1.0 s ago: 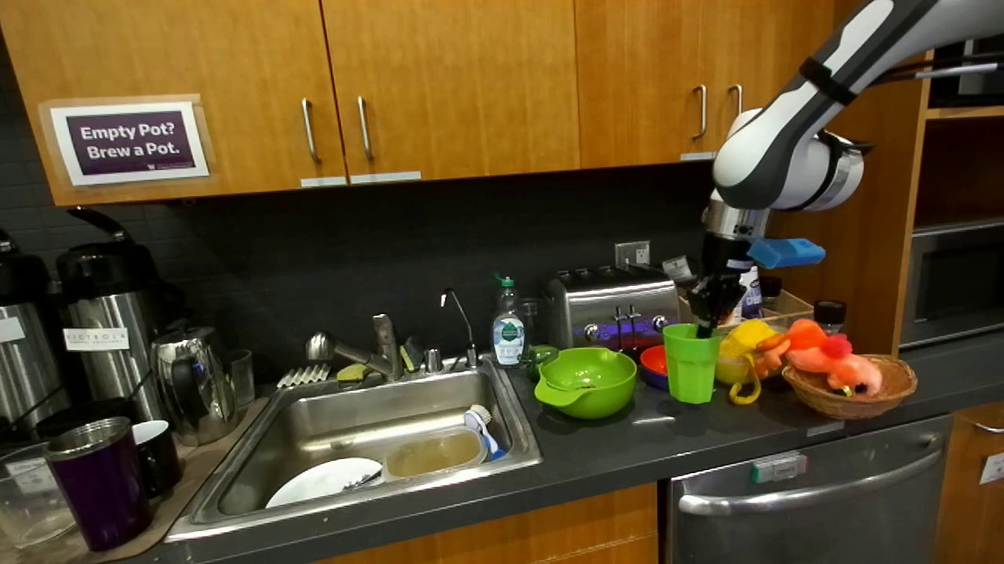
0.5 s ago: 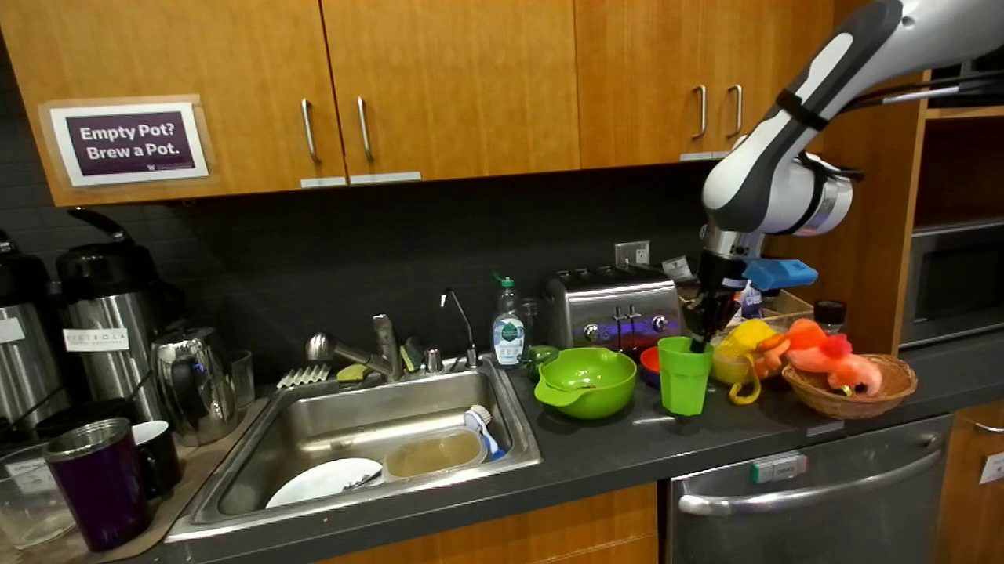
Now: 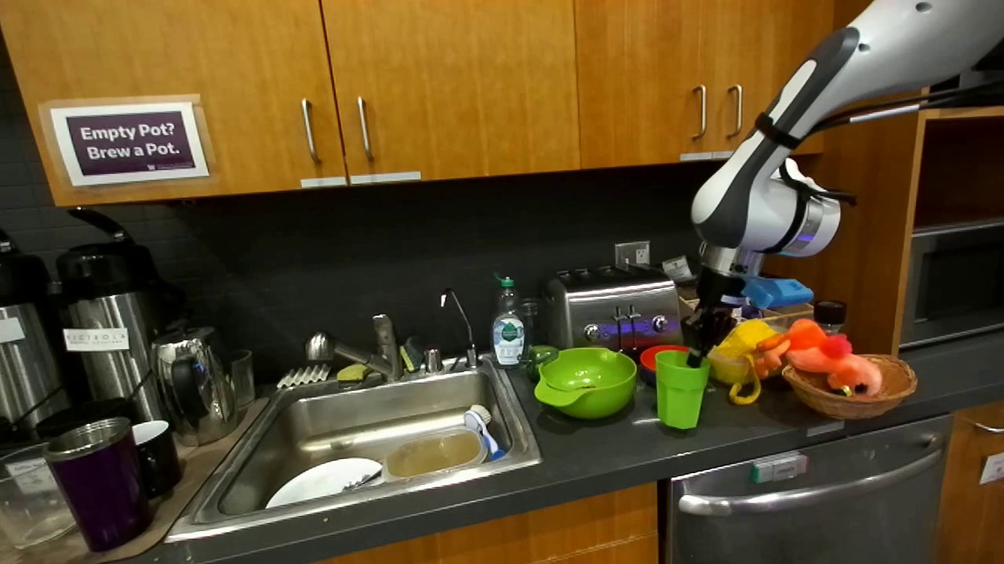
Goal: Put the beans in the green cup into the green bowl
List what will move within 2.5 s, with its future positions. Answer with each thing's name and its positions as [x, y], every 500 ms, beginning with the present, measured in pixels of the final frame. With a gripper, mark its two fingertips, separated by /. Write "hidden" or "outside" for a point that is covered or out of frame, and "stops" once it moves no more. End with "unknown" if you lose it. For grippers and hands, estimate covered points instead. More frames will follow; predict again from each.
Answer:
gripper: [694, 366]/[693, 366] [693, 368]/[691, 369] [690, 371]/[688, 371] [692, 365]/[675, 370] [688, 341]/[661, 348] [657, 304]/[631, 304]

